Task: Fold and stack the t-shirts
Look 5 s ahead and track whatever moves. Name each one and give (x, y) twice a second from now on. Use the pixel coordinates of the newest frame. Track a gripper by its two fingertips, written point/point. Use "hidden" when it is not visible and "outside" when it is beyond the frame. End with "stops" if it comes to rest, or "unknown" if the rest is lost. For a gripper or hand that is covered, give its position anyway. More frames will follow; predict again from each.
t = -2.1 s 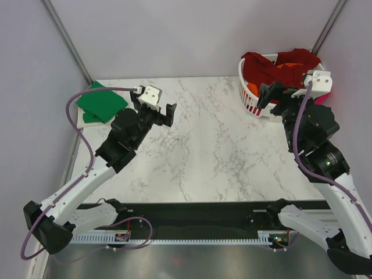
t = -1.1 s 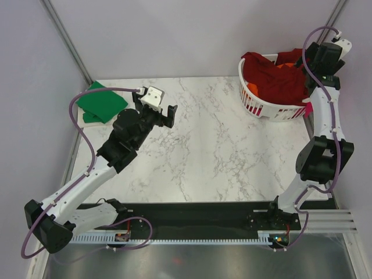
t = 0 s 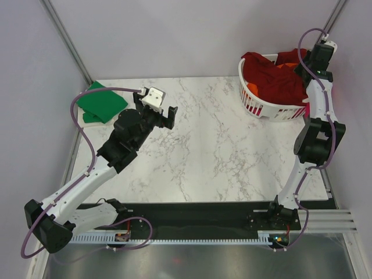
dark red t-shirt: (274, 82) (261, 86) (192, 113) (181, 121) (181, 121) (182, 120) (188, 118) (200, 122) (178, 130) (172, 137) (173, 141)
robot's left gripper: (155, 96)/(176, 106) (151, 96)/(173, 104) (132, 94)/(156, 98) (136, 119)/(158, 120) (124, 161)/(138, 150) (139, 161)/(139, 161) (184, 145)/(184, 145) (227, 176)/(227, 176) (124, 162)/(124, 162) (123, 173)/(123, 172) (119, 170)/(120, 169)
robot's right gripper: (299, 69)/(299, 69) (252, 46)/(252, 46) (224, 83)/(243, 82) (224, 130)/(241, 130) (223, 143)/(239, 142) (223, 145)/(240, 144) (238, 138)/(257, 141) (258, 135)/(279, 141) (229, 142)/(248, 145) (197, 137)/(214, 135) (181, 127)/(195, 124)

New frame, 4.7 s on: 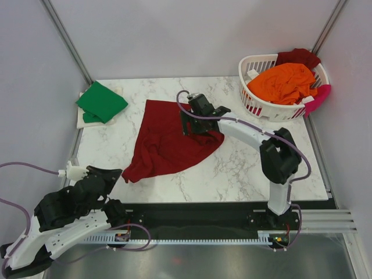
dark red t-shirt: (171, 139) (173, 142) (179, 143) (208, 139) (209, 137) (211, 131) (188, 141) (195, 151) (212, 159) (195, 160) (191, 160)
robot's left gripper: (120, 170)/(120, 170) (120, 171)/(121, 170) (145, 171)/(155, 169) (163, 183)/(172, 184) (175, 182)/(175, 182) (151, 126)/(151, 126) (95, 112)/(95, 112) (63, 122)/(63, 122) (105, 120)/(105, 120) (133, 154)/(133, 154) (138, 157)/(138, 157)
robot's right gripper: (185, 132)/(201, 129) (190, 129)/(195, 128) (213, 128)/(213, 128) (235, 127)/(235, 127) (236, 127)/(236, 127) (238, 107)/(238, 107) (282, 87)/(282, 87) (316, 105)/(316, 105) (256, 44)/(256, 44) (211, 121)/(229, 119) (220, 158)/(238, 159)

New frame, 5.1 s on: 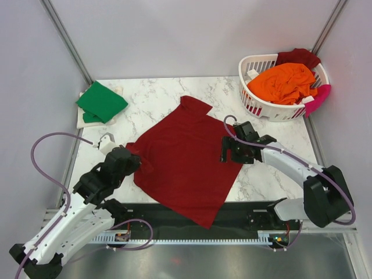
dark red t-shirt: (191, 160) (191, 160) (191, 148) (190, 142) stops
robot's left gripper: (139, 157)/(139, 157) (140, 160)/(140, 160) (142, 160)/(142, 160) (147, 162)/(153, 158) (145, 162)/(153, 157) (157, 172)/(177, 174) (152, 165)/(169, 171) (150, 166)/(162, 172) (154, 166)/(158, 168) (155, 166)/(155, 166) (150, 163)/(150, 163)
robot's right gripper: (220, 160)/(238, 162) (212, 141)/(229, 143) (193, 108)/(207, 109) (220, 110)/(239, 111) (224, 163)/(240, 166) (223, 164)/(240, 167) (223, 164)/(239, 166) (222, 164)/(239, 166) (222, 164)/(238, 166) (225, 163)/(241, 166) (229, 170)/(244, 174)

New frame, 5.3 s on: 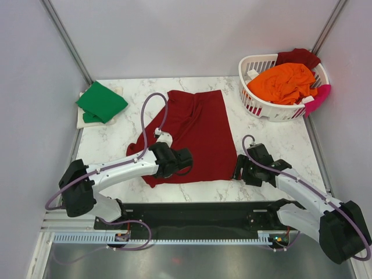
dark red t-shirt: (189, 142) (189, 142) (191, 130) (203, 138) (202, 143) (191, 140) (203, 142) (203, 142) (200, 144) (189, 148) (187, 148)
robot's left gripper: (146, 167)/(146, 167) (144, 168)/(144, 168) (141, 144)/(141, 144) (58, 99)/(58, 99) (58, 64)/(58, 64) (128, 84)/(143, 86) (112, 80)/(132, 77) (166, 145)/(181, 144) (158, 151)/(171, 147) (131, 153)/(146, 146) (148, 162)/(162, 157)
robot's right gripper: (231, 178)/(245, 183) (233, 177)/(236, 178) (235, 139)/(235, 139) (311, 81)/(311, 81) (315, 59)/(315, 59) (235, 74)/(252, 80) (233, 63)/(255, 68) (223, 132)/(242, 134) (226, 134)/(245, 135) (218, 138)/(236, 137) (200, 121)/(216, 117)

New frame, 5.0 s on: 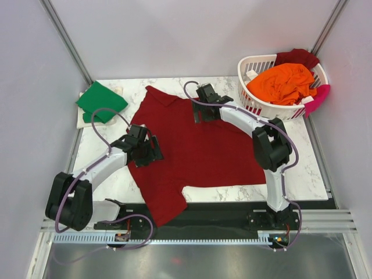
robot's left gripper: (149, 163)/(163, 158) (137, 167)/(149, 157) (120, 167)/(131, 154) (121, 156)/(133, 145) (139, 140)/(149, 134) (131, 142)/(144, 138) (152, 115)/(159, 110) (162, 102)/(168, 98) (165, 107)/(171, 103) (165, 105)/(171, 100) (166, 102)/(166, 102)
robot's right gripper: (199, 120)/(215, 117) (203, 127)/(220, 123) (195, 118)/(210, 114) (199, 121)/(208, 118) (191, 117)/(201, 115) (163, 102)/(172, 103) (189, 98)/(205, 98) (226, 141)/(245, 139) (227, 145)/(246, 143) stops

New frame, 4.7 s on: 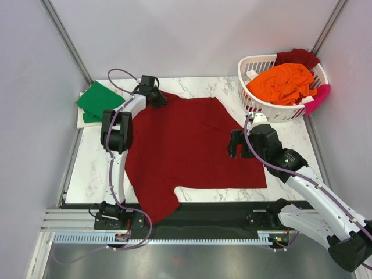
robot's left gripper: (166, 104)/(167, 102) (165, 100)/(165, 100) (164, 74)/(173, 68) (163, 80)/(173, 74) (150, 131)/(159, 124) (145, 147)/(155, 142) (131, 145)/(144, 141) stops
robot's right gripper: (227, 147)/(246, 145) (227, 148)/(246, 146) (226, 150)/(245, 148) (226, 150)/(244, 148) (206, 127)/(221, 125) (201, 117)/(207, 115) (202, 116)/(208, 115) (202, 120)/(208, 118) (201, 119)/(206, 118) (204, 119)/(204, 119) (211, 116)/(211, 116)

